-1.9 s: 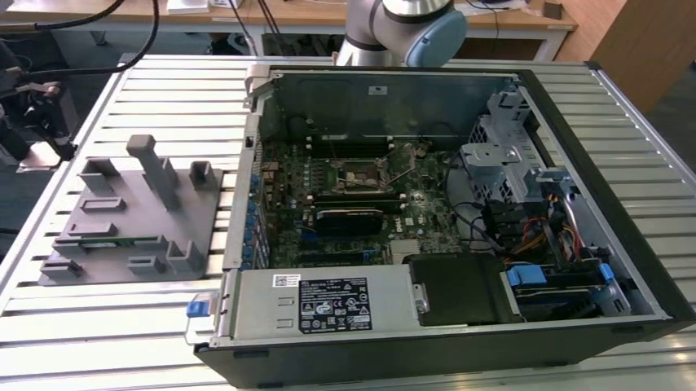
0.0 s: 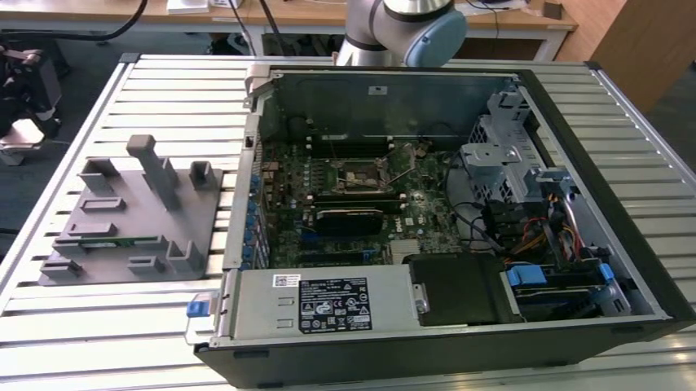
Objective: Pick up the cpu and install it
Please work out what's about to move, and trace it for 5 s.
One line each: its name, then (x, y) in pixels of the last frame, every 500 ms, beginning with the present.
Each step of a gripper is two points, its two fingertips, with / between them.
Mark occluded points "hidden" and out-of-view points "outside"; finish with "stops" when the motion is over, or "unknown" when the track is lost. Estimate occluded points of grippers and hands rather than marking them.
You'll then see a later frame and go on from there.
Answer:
silver square CPU: (20, 136) (16, 128) (12, 121) (8, 113) (5, 103) (2, 93) (0, 86) (0, 82) (0, 80) (1, 78) (5, 77)
gripper: (58, 140)/(19, 140) (54, 135)/(14, 135) (50, 128)/(9, 128) (45, 120)/(3, 120) (39, 112)/outside (33, 103)/outside (28, 94)/outside (24, 89)/outside (24, 88)/outside (28, 88)/outside (39, 88)/outside

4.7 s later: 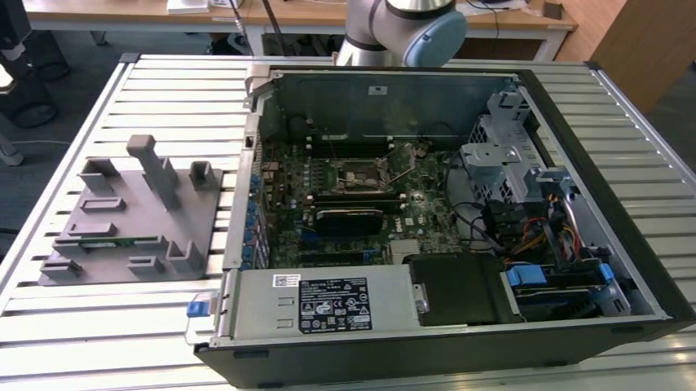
silver square CPU: (1, 77) (8, 77) (15, 78) (22, 78) (30, 78) (39, 79) (50, 79) (61, 79) (74, 79) (87, 79) (97, 79)
gripper: (32, 88)/outside (43, 88)/outside (53, 88)/(9, 88) (62, 88)/(18, 88) (71, 88)/(27, 88) (79, 88)/(36, 88) (88, 88)/(45, 88) (99, 88)/(56, 88) (112, 88)/(69, 88) (123, 88)/(81, 88) (133, 88)/(90, 88)

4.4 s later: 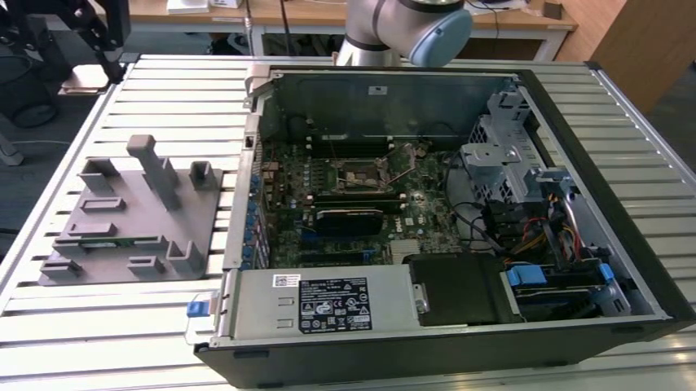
silver square CPU: (85, 79) (95, 79) (105, 79) (116, 79) (126, 79) (135, 79) (145, 79) (153, 79) (162, 80) (171, 80) (185, 80)
gripper: (121, 88)/(79, 88) (131, 88)/(88, 88) (140, 89)/(98, 88) (149, 89)/(107, 88) (159, 89)/(117, 88) (168, 89)/(126, 88) (176, 89)/(134, 88) (183, 89)/(142, 88) (190, 89)/(149, 88) (200, 89)/(159, 88) (215, 89)/(174, 89)

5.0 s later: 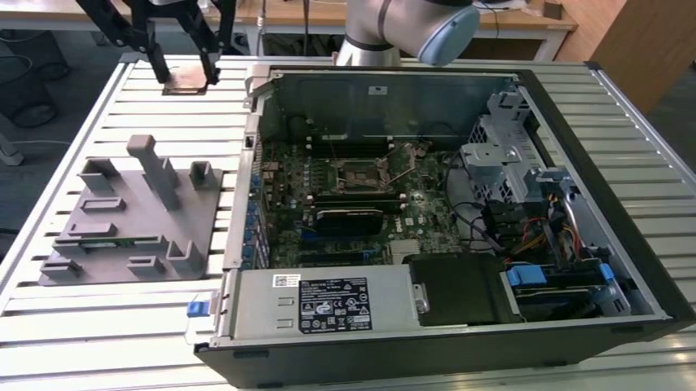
silver square CPU: (185, 80) (201, 80) (219, 81) (235, 81) (251, 81) (270, 81) (295, 82) (307, 78) (319, 75) (335, 74) (349, 74)
gripper: (215, 89)/(174, 89) (230, 89)/(189, 89) (243, 90)/(203, 89) (260, 90)/(220, 89) (277, 90)/(238, 90) (295, 91)/(257, 90) (315, 91)/(276, 91) (329, 88)/(292, 88) (338, 84)/(301, 83) (354, 83)/(318, 83) (367, 82)/(332, 81)

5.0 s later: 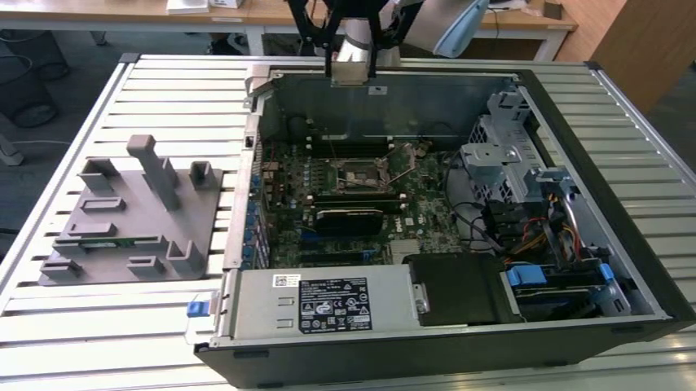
silver square CPU: (349, 74) (360, 74) (366, 74) stops
gripper: (367, 82)/(332, 81) (378, 82)/(343, 81) (384, 82)/(349, 81) (385, 82)/(351, 81) (386, 82)/(351, 82) (386, 83)/(351, 82) (386, 83)/(351, 82) stops

